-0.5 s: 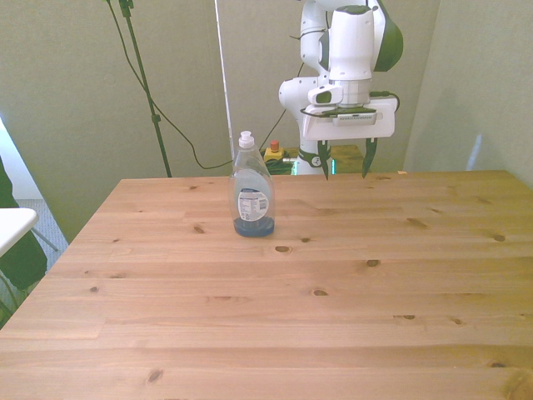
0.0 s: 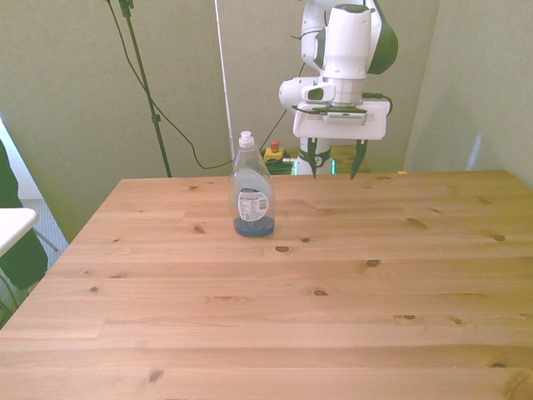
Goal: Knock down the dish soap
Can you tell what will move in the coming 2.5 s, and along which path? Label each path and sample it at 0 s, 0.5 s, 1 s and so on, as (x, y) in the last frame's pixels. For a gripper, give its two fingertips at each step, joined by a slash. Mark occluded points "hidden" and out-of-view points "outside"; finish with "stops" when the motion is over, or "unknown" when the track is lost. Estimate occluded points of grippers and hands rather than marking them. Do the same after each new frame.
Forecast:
clear dish soap bottle: (252, 192) (252, 192) (252, 192) (251, 196) (248, 234) (246, 282)
robot gripper: (315, 179)/(351, 180) (282, 171)/(310, 174) (266, 167)/(277, 169) (249, 173)/(253, 174) (238, 202)/(241, 203) (232, 234)/(235, 235)

